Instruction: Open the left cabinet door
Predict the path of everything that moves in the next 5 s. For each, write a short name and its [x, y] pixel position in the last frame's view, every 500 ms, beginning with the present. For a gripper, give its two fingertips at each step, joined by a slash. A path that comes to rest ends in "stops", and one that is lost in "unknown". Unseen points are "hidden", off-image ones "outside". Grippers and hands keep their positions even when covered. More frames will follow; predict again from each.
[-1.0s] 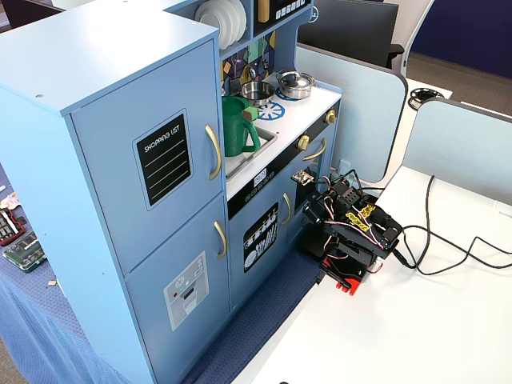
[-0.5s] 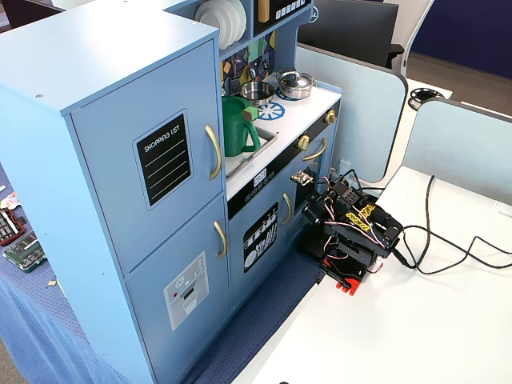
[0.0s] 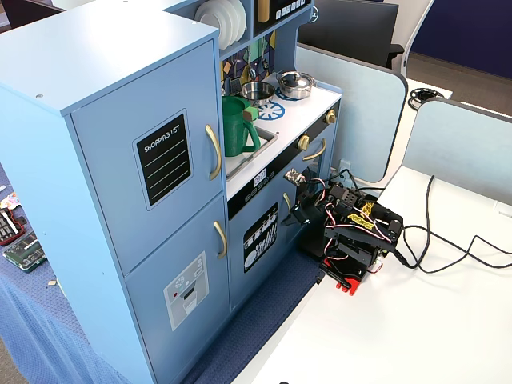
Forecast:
blue cabinet door with shopping list: [158, 154] [158, 154] [158, 154] [158, 155] [161, 156] [165, 157] [167, 159] [169, 159] [170, 160] [170, 160] [174, 165]
black robot gripper: [281, 222]/[283, 225] [265, 202]/[266, 207] [249, 182]/[248, 190] [236, 167]/[234, 177] [232, 168]/[232, 179] [227, 169]/[229, 182] [226, 167]/[229, 181] [239, 154]/[240, 167] [248, 142]/[247, 154] [243, 138]/[242, 150] [242, 145]/[243, 161]

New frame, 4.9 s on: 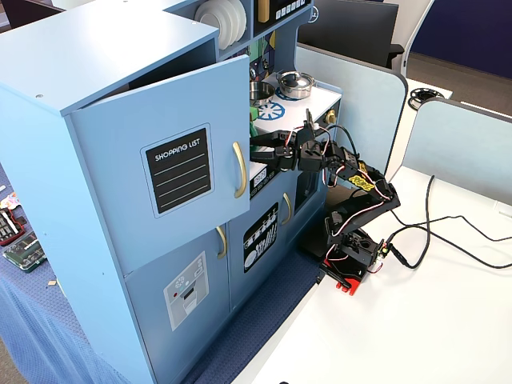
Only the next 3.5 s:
blue cabinet door with shopping list: [172, 162] [183, 174] stops
black robot gripper: [241, 142]/[242, 158] [246, 161]/[249, 177] [246, 166]/[248, 179] [251, 176]/[252, 185] [274, 201]/[276, 204] [291, 221]/[294, 224] [295, 227]/[298, 230] [299, 228]/[302, 230]

